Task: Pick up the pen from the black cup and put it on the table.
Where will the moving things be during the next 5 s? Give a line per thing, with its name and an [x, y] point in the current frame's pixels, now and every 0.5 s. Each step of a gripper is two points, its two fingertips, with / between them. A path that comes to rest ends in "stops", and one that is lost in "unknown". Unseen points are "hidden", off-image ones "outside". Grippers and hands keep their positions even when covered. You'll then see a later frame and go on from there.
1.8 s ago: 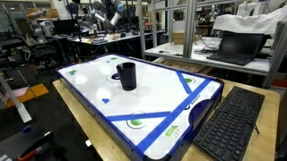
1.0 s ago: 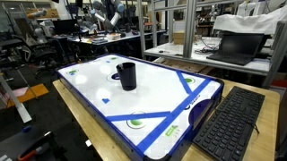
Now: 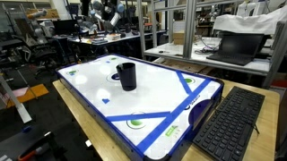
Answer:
black robot gripper: [84, 16]/[105, 19] [87, 19]/[104, 25] [94, 24]/[104, 32] [107, 33]/[110, 40] [117, 43]/[119, 49] [118, 49]/[124, 54] [114, 51]/[126, 54] [114, 56]/[128, 56] [114, 61]/[128, 58] [114, 66]/[129, 60] [117, 67]/[129, 61]

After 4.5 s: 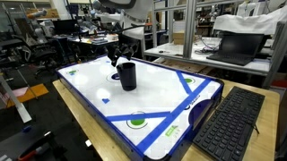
marker pen: [125, 76] [125, 76] [125, 76] [125, 76] [125, 76] [126, 76] [126, 73] [126, 53] [123, 60] [120, 70] [118, 77]
black robot gripper: [114, 66]/[129, 60] [117, 67]/[129, 61] [120, 68]/[128, 63] [122, 69]/[128, 66] [122, 71]/[126, 68] [123, 69]/[126, 67] [123, 65]/[126, 64] [123, 44]/[126, 43] [119, 53]/[123, 51] [116, 63]/[120, 61] [111, 69]/[117, 67]

